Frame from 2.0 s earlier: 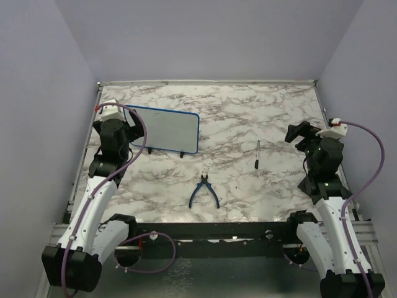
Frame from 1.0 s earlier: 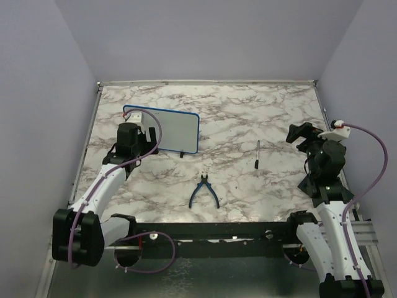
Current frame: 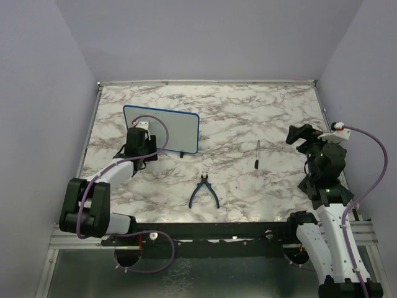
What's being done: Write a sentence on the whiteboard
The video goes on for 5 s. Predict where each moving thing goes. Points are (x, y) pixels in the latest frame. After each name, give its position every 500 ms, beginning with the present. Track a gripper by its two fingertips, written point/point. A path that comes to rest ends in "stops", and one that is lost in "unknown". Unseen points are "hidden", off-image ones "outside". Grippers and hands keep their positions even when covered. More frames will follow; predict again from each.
robot's left gripper: (144, 152)/(155, 152) (147, 153)/(155, 153) (149, 152)/(156, 152) (159, 152)/(165, 153) (156, 152)/(163, 152) (150, 150)/(157, 148) (153, 152)/(159, 150) (153, 154)/(158, 152) (154, 153)/(158, 151) (153, 151)/(158, 149) (154, 146)/(159, 145)

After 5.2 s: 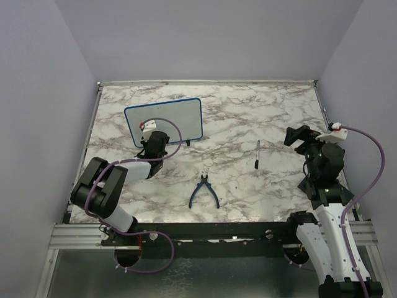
blue-framed whiteboard: (164, 123) (164, 123) (167, 126) (173, 131) (189, 134) (193, 134) stops
robot's left gripper: (154, 146)/(159, 145) (155, 147)/(157, 147) (158, 148)/(160, 148) (164, 155)/(166, 154) (180, 158)/(181, 157) (178, 158)/(189, 157) (172, 159)/(188, 158) (190, 146)/(205, 151) (192, 143)/(206, 151) stops
robot's right gripper: (289, 127)/(310, 134) (289, 127)/(310, 134) (289, 127)/(310, 134) (289, 127)/(310, 134) (289, 127)/(310, 134) (286, 129)/(306, 135) (271, 135)/(284, 139) (261, 139)/(274, 142) (255, 146)/(267, 148) (257, 150)/(262, 151) (259, 149)/(259, 149)

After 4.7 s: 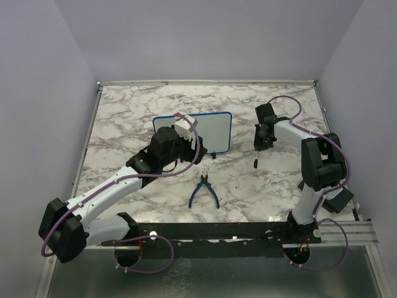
white marker pen: (257, 152) (257, 147) (253, 132) (250, 128) (247, 132) (238, 150) (235, 162) (234, 170) (233, 172) (233, 173) (235, 168)
black marker cap: (256, 164) (255, 160) (249, 147) (246, 144) (242, 148) (226, 161) (219, 170) (217, 177) (217, 178) (217, 179) (219, 174)
robot's left gripper: (193, 142)/(207, 150) (198, 148)/(211, 152) (227, 154)/(239, 157) (243, 147)/(251, 149) (247, 151)/(247, 151) (226, 167)/(226, 167) (217, 174)/(217, 175) (219, 180)/(219, 180) (220, 181)/(220, 181) (220, 182)/(220, 182) (213, 169)/(219, 187)
robot's right gripper: (258, 149)/(259, 149) (258, 143)/(259, 143) (255, 125)/(255, 125) (251, 123)/(251, 123) (248, 125)/(253, 124) (250, 128)/(264, 127) (243, 160)/(250, 158) (238, 164)/(243, 163) (234, 169)/(236, 169) (235, 171)/(235, 171) (235, 166)/(235, 166)

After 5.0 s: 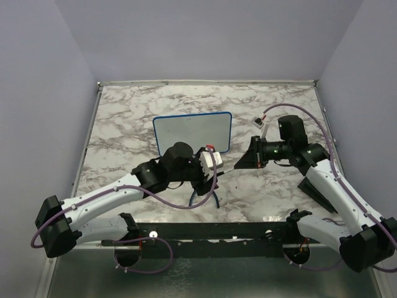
white marker pen: (235, 168) (234, 169) (234, 172) (236, 172) (240, 168) (245, 166) (255, 155) (258, 149) (255, 150) (254, 150) (247, 150)
black marker cap: (219, 174) (218, 176) (219, 178) (221, 179) (223, 176) hidden hidden hidden hidden hidden (175, 184)
robot's left gripper: (213, 169)/(219, 187) (216, 174)/(220, 186) (222, 182)/(222, 183) (223, 182)/(223, 182) (224, 178)/(224, 178) (210, 190)/(210, 190) (202, 181)/(202, 181) (183, 178)/(183, 178) (174, 184)/(175, 184) (168, 186)/(183, 185) (169, 154)/(190, 154)
robot's right gripper: (235, 167)/(235, 166) (234, 168)/(235, 168) (235, 170)/(235, 170) (238, 170)/(238, 170) (240, 166)/(240, 166) (249, 161)/(249, 161) (260, 152)/(261, 151) (259, 146)/(260, 146) (255, 149)/(256, 149) stops

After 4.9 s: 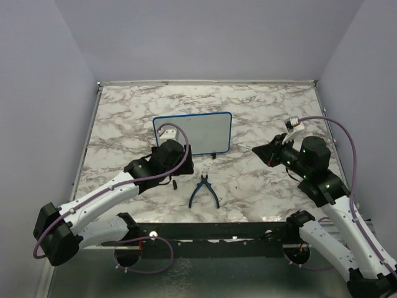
white marker pen: (252, 149) (226, 153) (204, 153) (185, 150) (176, 143) (169, 138) (168, 138) (167, 137) (168, 137) (169, 138) (171, 138)
robot's left gripper: (172, 165)/(192, 165) (146, 109)/(170, 108) (127, 119)/(148, 114) (140, 112)/(157, 109) (147, 115)/(160, 113) (151, 116)/(161, 115) (154, 116)/(162, 115) stops
robot's right gripper: (254, 148)/(255, 148) (228, 153)/(229, 152) (197, 156)/(198, 155) (182, 147)/(183, 147) (172, 139)/(173, 138) (168, 137)/(170, 136) (167, 138)/(168, 137) (166, 136)/(167, 135) (168, 135)/(169, 135) (170, 138)/(171, 137) (171, 139)/(172, 138)

